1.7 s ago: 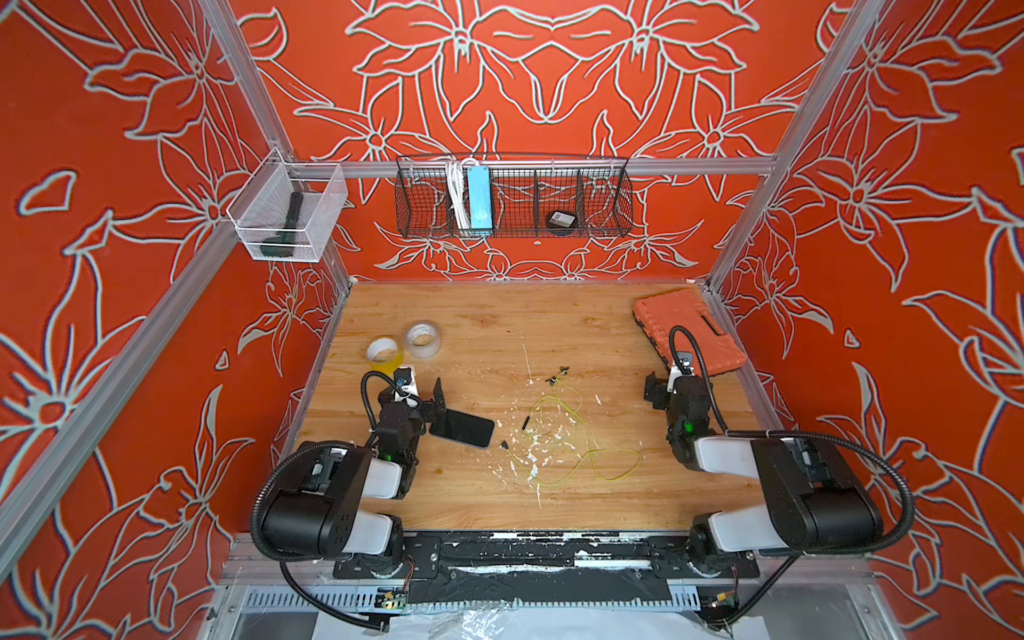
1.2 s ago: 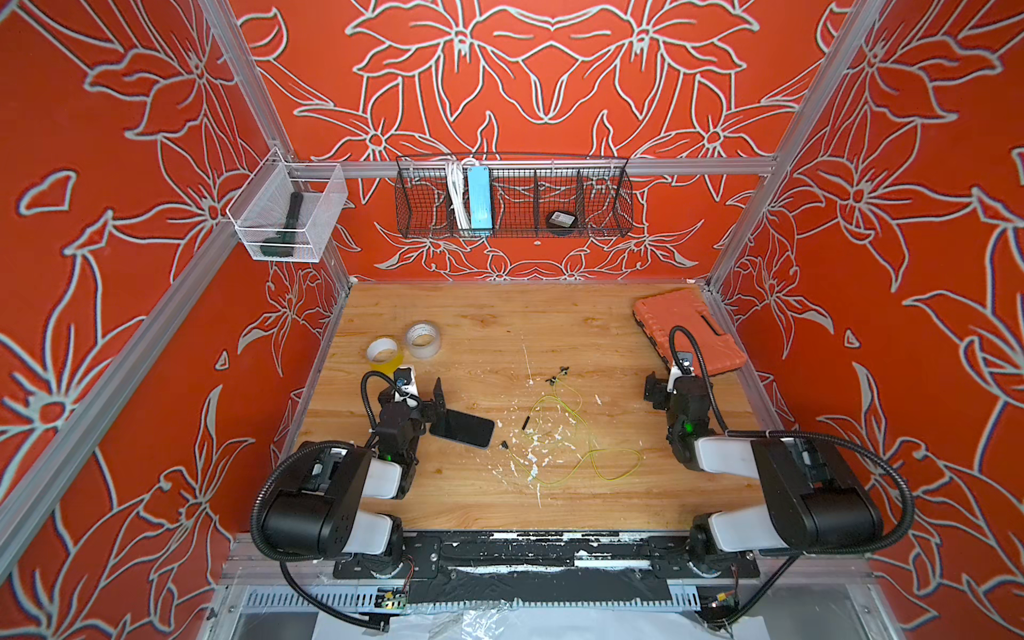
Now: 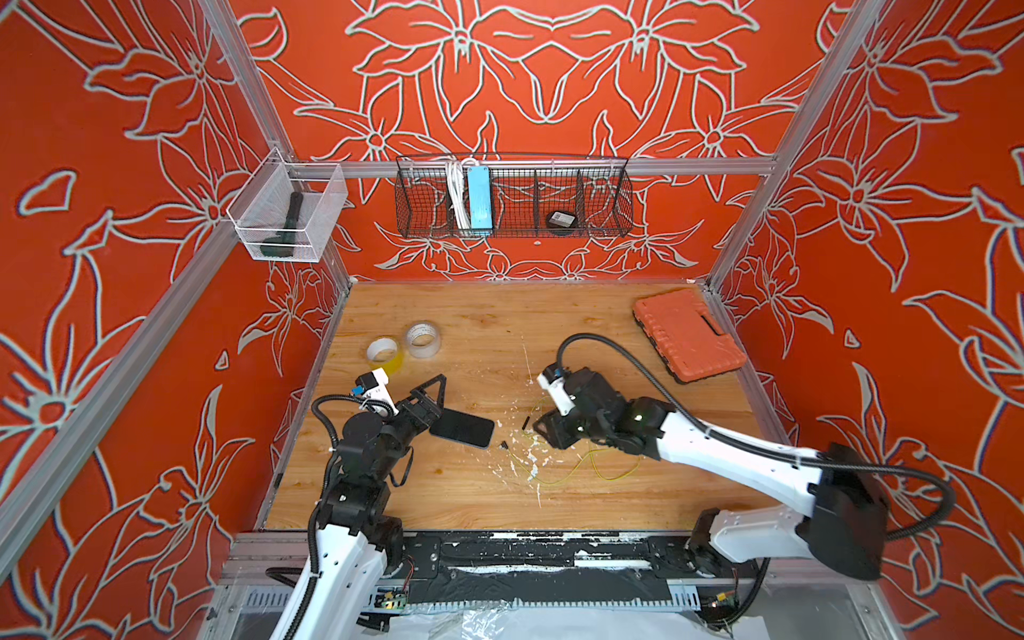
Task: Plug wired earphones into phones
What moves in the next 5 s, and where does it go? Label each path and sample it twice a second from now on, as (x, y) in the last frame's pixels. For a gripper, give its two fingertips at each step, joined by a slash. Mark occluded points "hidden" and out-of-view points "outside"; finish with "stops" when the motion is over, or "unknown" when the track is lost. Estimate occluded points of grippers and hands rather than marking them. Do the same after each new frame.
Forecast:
robot's left gripper: (425, 391)/(443, 377) (417, 405)/(436, 391) (416, 407)/(435, 393) (417, 410)/(436, 395) (418, 410)/(437, 396) (436, 399)/(455, 392) (519, 420)/(539, 431) (565, 400)/(578, 411) (584, 392)/(589, 396) (591, 394)/(592, 395) (589, 415)/(590, 417)
robot's right gripper: (530, 425)/(545, 416) (498, 450)/(507, 441) (498, 445)/(505, 439) (497, 450)/(503, 445) (497, 445)/(498, 444) (509, 422)/(510, 421) (559, 377)/(560, 377) (573, 378)/(574, 378) (578, 380)/(579, 379) (582, 384)/(596, 379) (603, 412)/(611, 394)

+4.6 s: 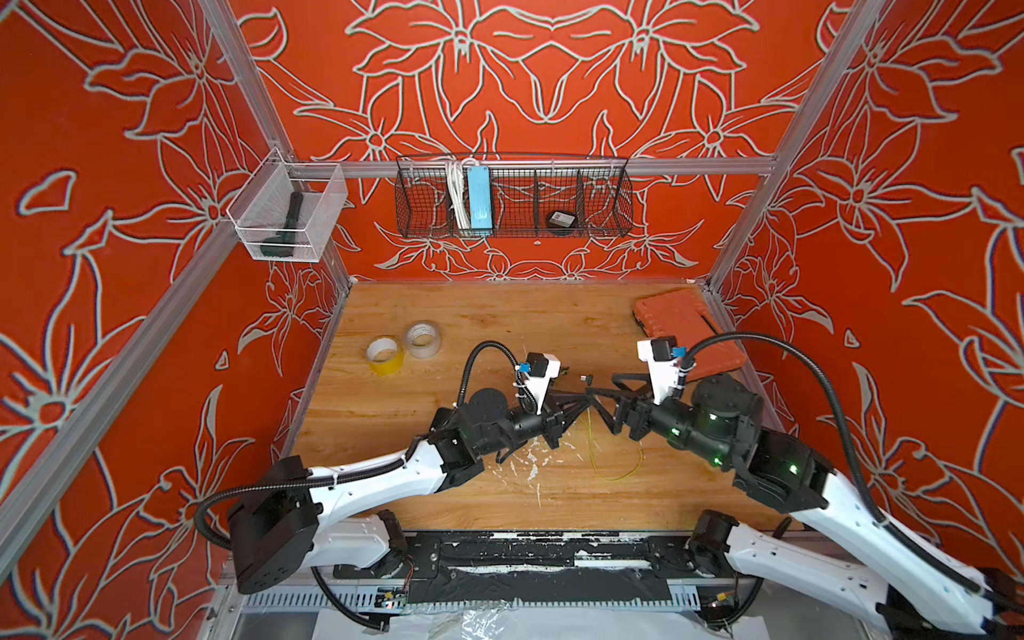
robot's left gripper: (591, 399)/(592, 400) (589, 419)/(589, 421) (589, 421)/(590, 422) (590, 424)/(591, 426) (591, 425)/(591, 426) (590, 418)/(593, 427) (518, 387)/(549, 387) (461, 432)/(489, 411) (449, 448)/(472, 420) (457, 446)/(477, 415) (464, 441)/(477, 417)
robot's right gripper: (586, 391)/(609, 378) (595, 415)/(601, 400) (583, 409)/(585, 404) (586, 404)/(588, 401) (585, 405)/(587, 401) (586, 403)/(587, 402) (600, 393)/(602, 392) (569, 433)/(571, 433) (562, 439)/(563, 439) stops

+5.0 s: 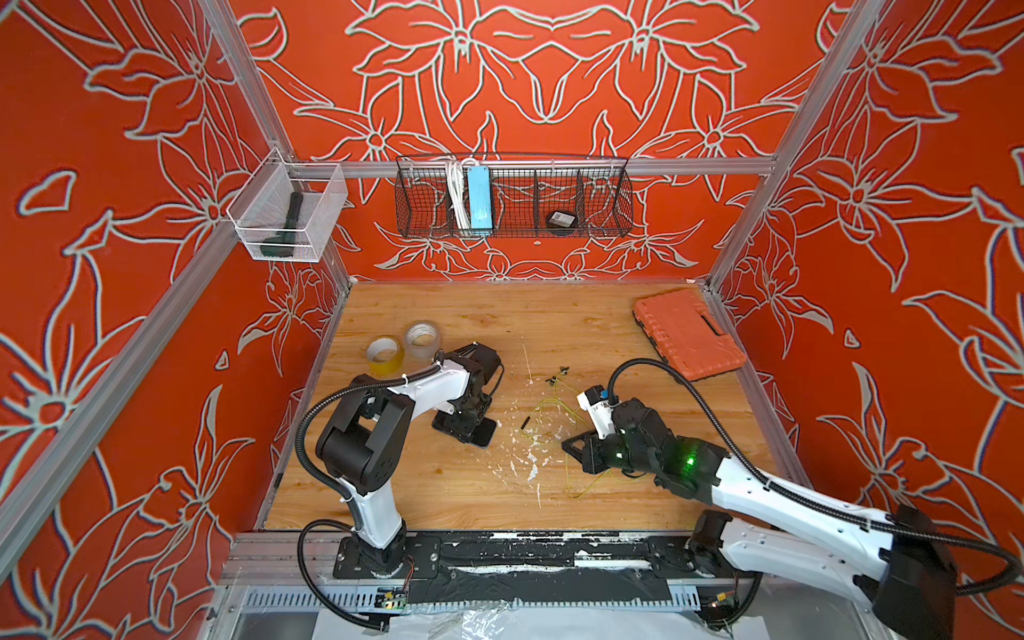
robot's left gripper: (464, 441)/(478, 417) (472, 444)/(485, 419) (481, 446)/(492, 419) stops
robot's right gripper: (559, 445)/(560, 445) (537, 450)/(539, 450) (526, 444)/(527, 444) (518, 451)/(519, 451) (512, 442)/(513, 442) stops

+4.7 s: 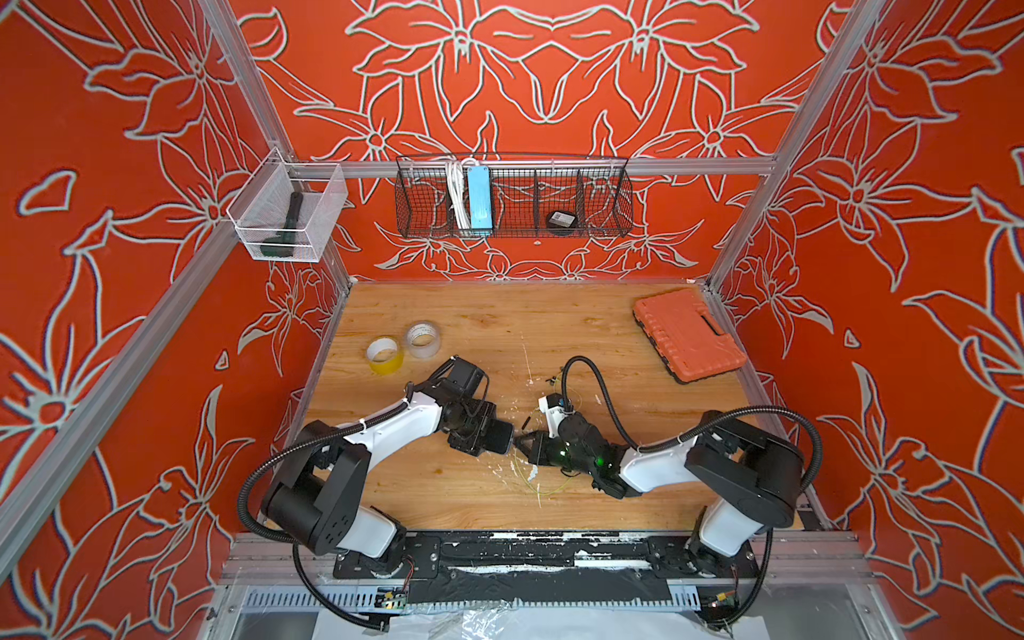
robot's left gripper: (484, 449)/(494, 420) (484, 449)/(494, 421) (484, 450)/(494, 421) (484, 450)/(494, 421) (483, 452)/(493, 424) (482, 452)/(492, 423) (483, 446)/(493, 416) (482, 440)/(490, 410) (486, 436)/(493, 406) stops

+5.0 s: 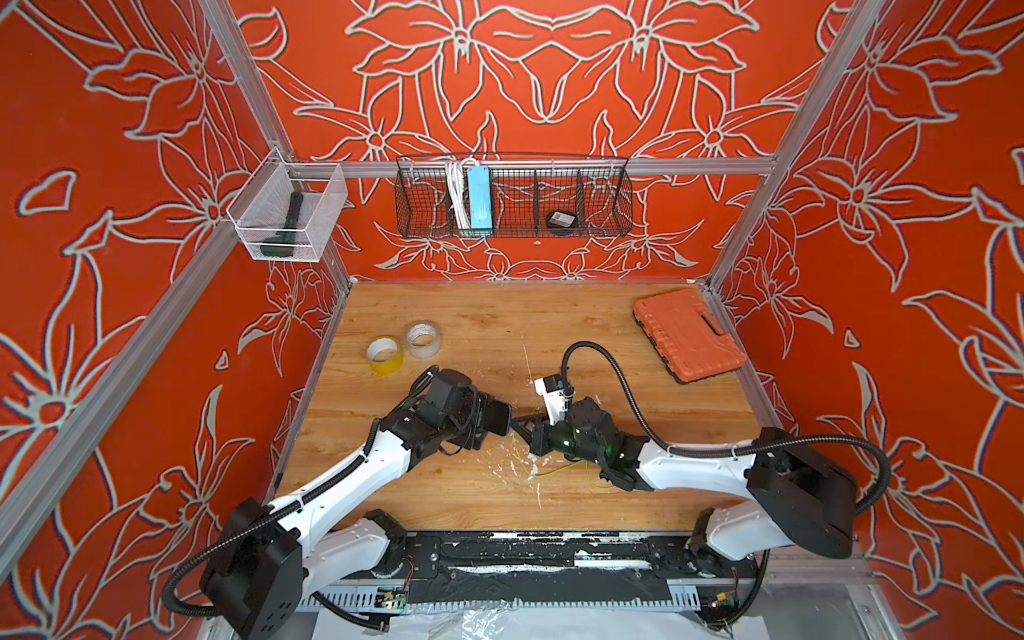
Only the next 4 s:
robot's left gripper: (489, 430)/(494, 400) (489, 427)/(494, 397) (485, 433)/(489, 402) (474, 439)/(480, 409) (469, 439)/(478, 411) (462, 444)/(476, 409) (425, 393)/(451, 365) (375, 389)/(413, 371) (396, 383)/(436, 381)
robot's right gripper: (507, 422)/(509, 422) (506, 419)/(508, 419) (506, 423)/(520, 419) (519, 417)/(542, 408) (583, 412)/(617, 408) (625, 403)/(669, 403) (653, 374)/(701, 380) (675, 376)/(718, 388) (665, 374)/(705, 381)

